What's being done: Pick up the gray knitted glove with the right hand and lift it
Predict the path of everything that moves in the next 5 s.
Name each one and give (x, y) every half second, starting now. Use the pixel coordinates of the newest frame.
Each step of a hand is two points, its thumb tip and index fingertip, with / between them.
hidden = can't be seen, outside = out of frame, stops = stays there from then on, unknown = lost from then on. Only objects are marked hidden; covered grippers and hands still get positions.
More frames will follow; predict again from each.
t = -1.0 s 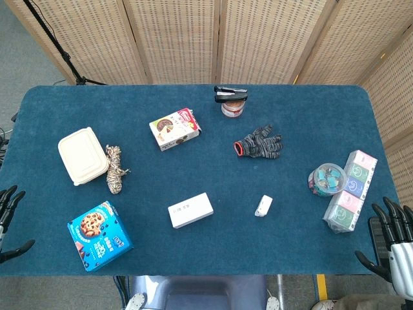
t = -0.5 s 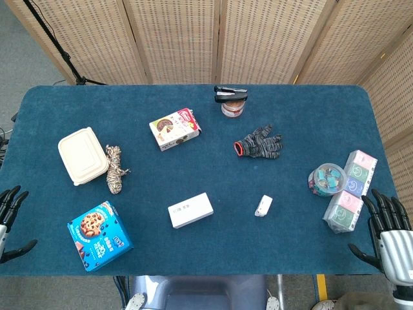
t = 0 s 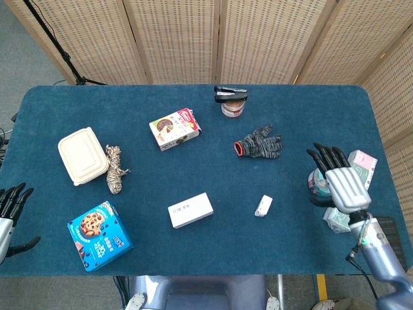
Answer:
gray knitted glove: (260, 144) (260, 144) (260, 144) (260, 144) (258, 145) (254, 150) (239, 161) (217, 178) (196, 189) (194, 192) (192, 193)
left robot hand: (40, 238)/(33, 189) (39, 232)/(30, 183) (38, 231)/(28, 182) (37, 230)/(27, 182) (39, 229)/(29, 181) (50, 227)/(46, 178) (67, 224)/(76, 176) (95, 226)/(117, 183) (120, 231)/(148, 193) (133, 232)/(162, 196) (143, 233)/(172, 200)
right robot hand: (310, 199)/(307, 150) (281, 164)/(274, 120) (264, 162)/(254, 123) (262, 159)/(253, 124) (259, 156)/(254, 132) (256, 157)/(250, 136) (244, 166)/(236, 146) (224, 183)/(214, 162) (204, 193)/(194, 172) (201, 195)/(192, 175) (200, 197)/(189, 176)

